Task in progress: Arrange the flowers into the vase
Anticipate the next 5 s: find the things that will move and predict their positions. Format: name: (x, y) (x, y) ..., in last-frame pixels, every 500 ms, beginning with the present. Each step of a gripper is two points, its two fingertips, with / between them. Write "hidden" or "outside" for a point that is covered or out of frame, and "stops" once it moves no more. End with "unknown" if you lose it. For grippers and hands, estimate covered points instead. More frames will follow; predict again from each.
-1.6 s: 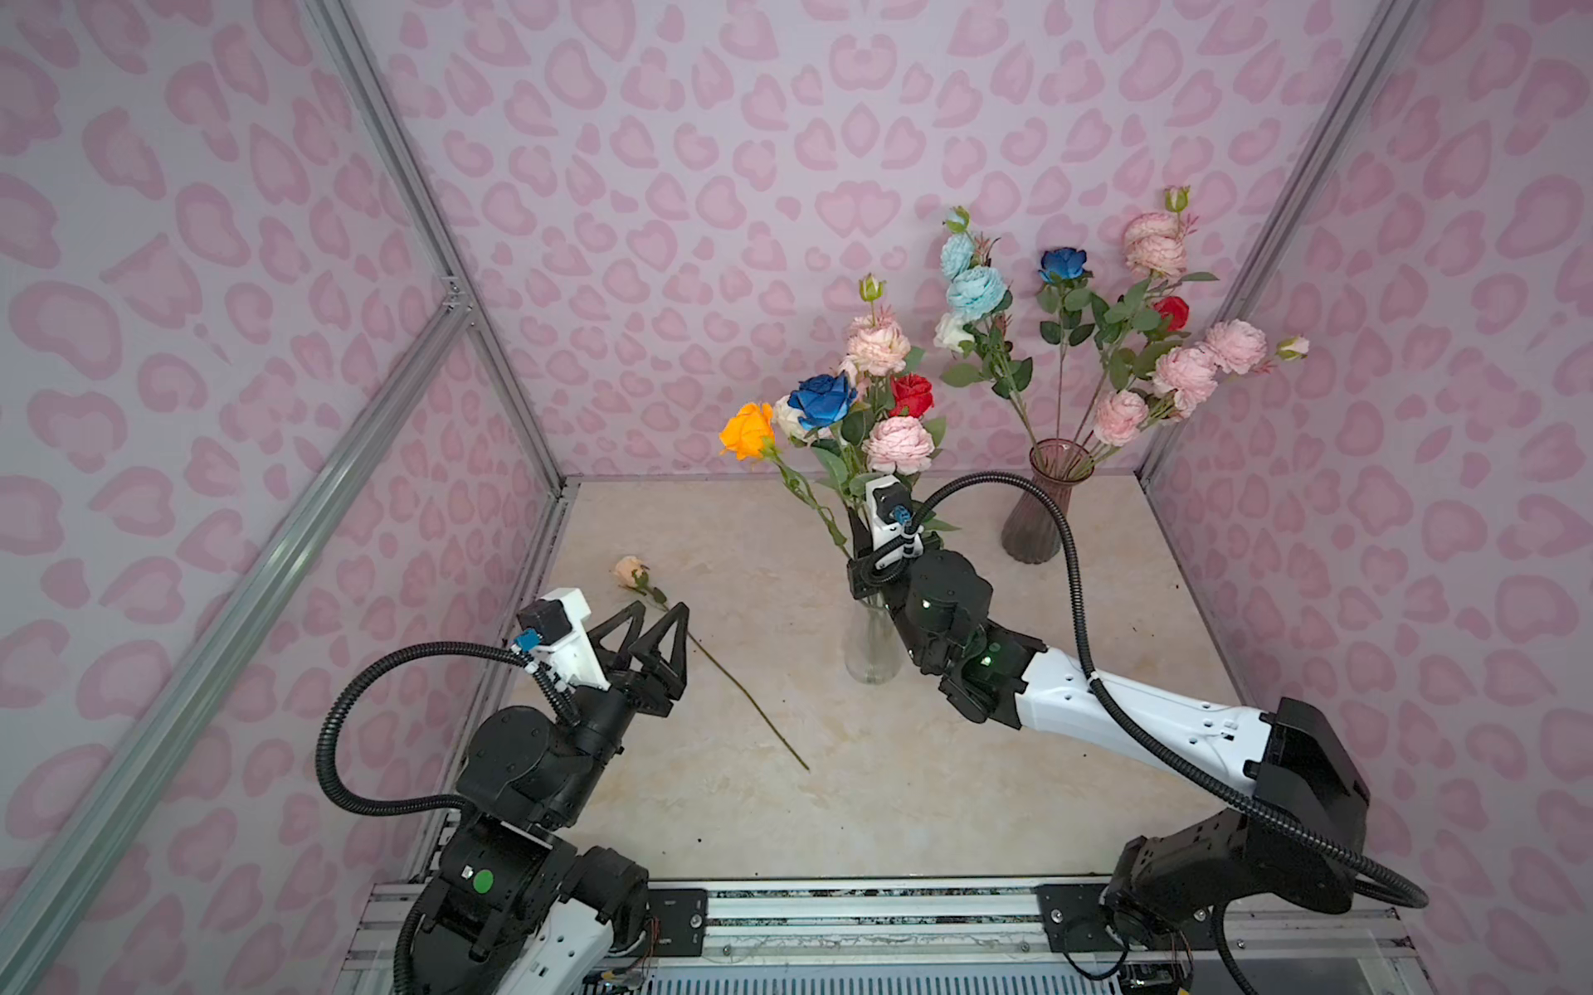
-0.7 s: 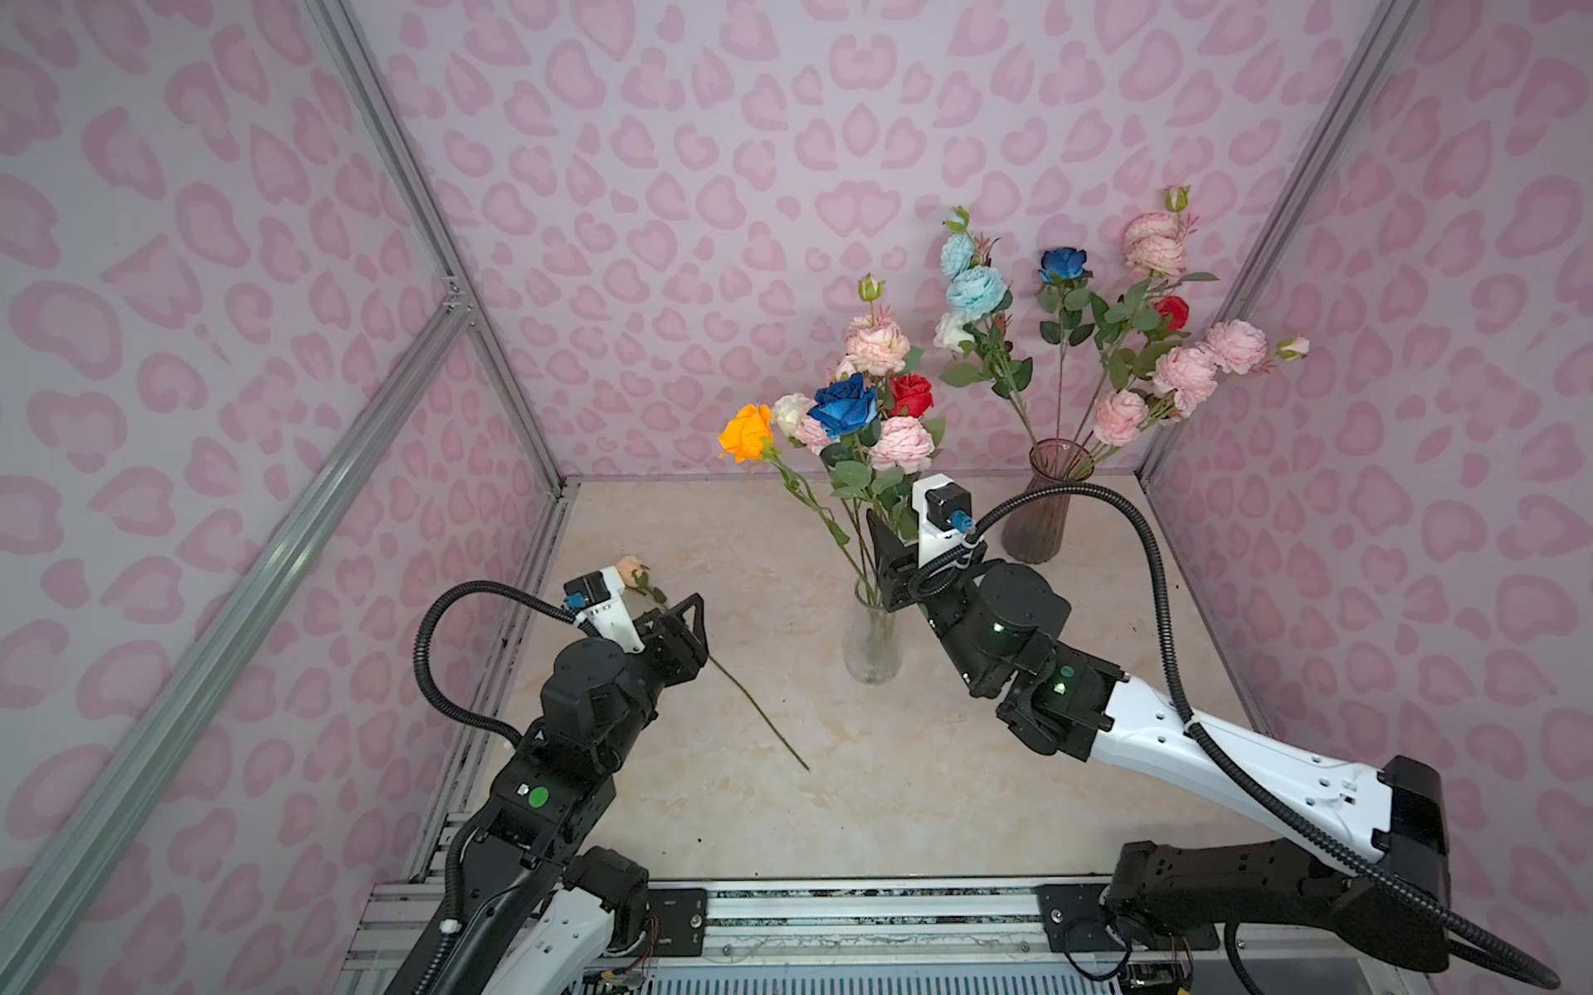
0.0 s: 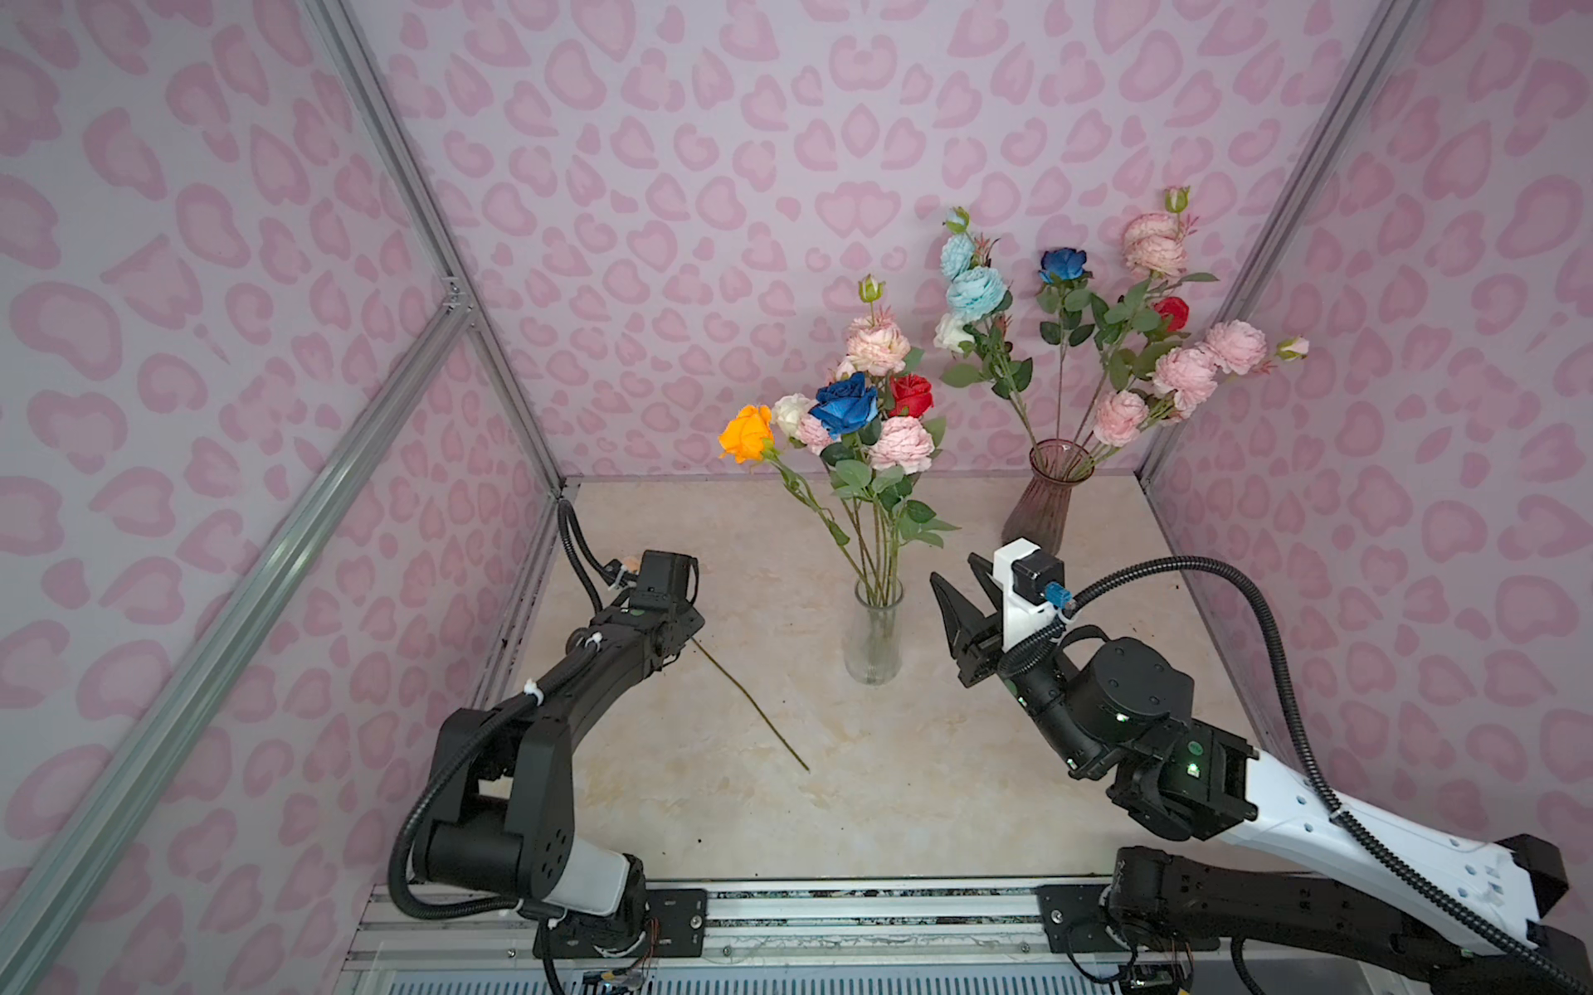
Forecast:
peach rose with long stem: (704, 652) (704, 645) (704, 639) (706, 608) (687, 595) (697, 596) (712, 595) (722, 584) (771, 524) (862, 453) (898, 440)
robot's left gripper: (655, 636)/(679, 616) (672, 622)/(689, 608) (683, 615)/(685, 613) (680, 567)/(681, 566) (677, 565)/(678, 565) (699, 574)/(701, 575) (707, 573)/(708, 574) (696, 567)/(720, 581) (627, 602)/(666, 600) stops
robot's right gripper: (932, 575)/(966, 558) (956, 590)/(989, 576) (972, 591)/(1005, 579) (966, 593)/(998, 581) (903, 599)/(933, 581) (760, 652)/(785, 618) (714, 644)/(729, 626) (719, 613)/(720, 612) (769, 576)/(771, 575) (869, 479)/(871, 478) (889, 456)/(891, 456)

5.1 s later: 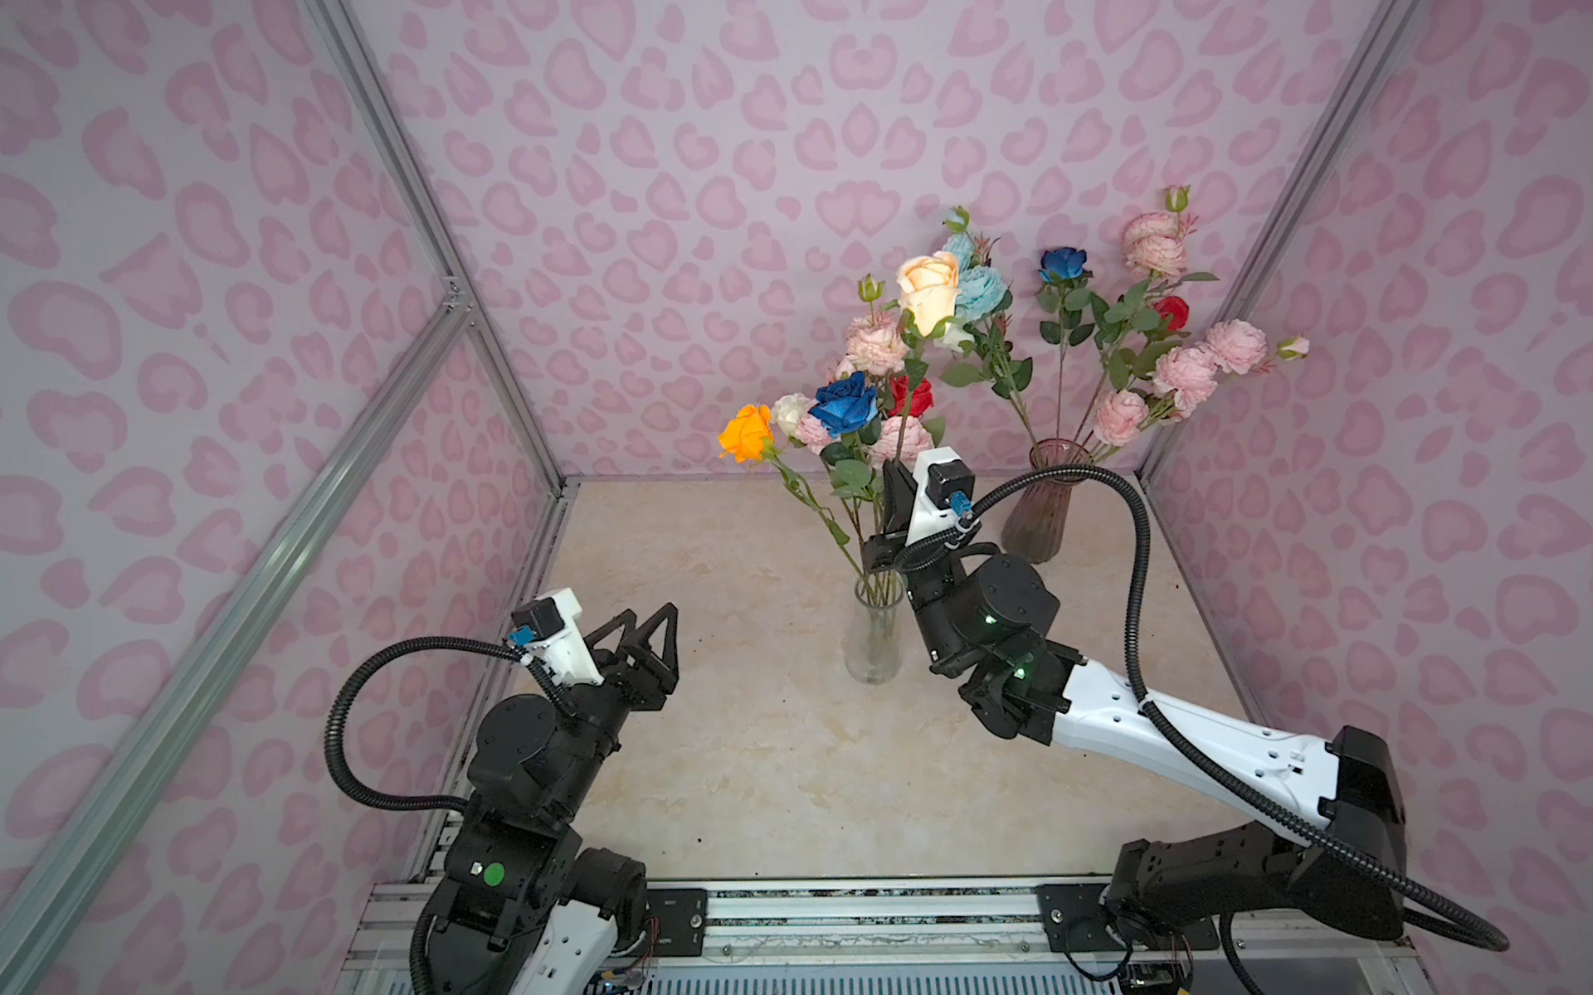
peach rose with long stem: (901, 440) (892, 511) (892, 541) stops
robot's left gripper: (634, 612)/(673, 607) (636, 611)/(674, 606) (638, 611)/(677, 605) (648, 605)/(685, 598) (641, 580)/(681, 574) (630, 552)/(699, 559) (619, 580)/(687, 565) (636, 607)/(702, 602) (602, 638)/(665, 629) (615, 608)/(676, 604) (616, 609)/(677, 605)
robot's right gripper: (888, 463)/(890, 463) (865, 496)/(893, 491) (871, 498)/(902, 493) (897, 504)/(931, 499) (963, 517)/(999, 511) (1008, 554)/(1096, 537) (1027, 585)/(1112, 578) (1015, 580)/(1093, 567) (1000, 606)/(1069, 582) (996, 631)/(1060, 602) (1016, 656)/(1079, 641)

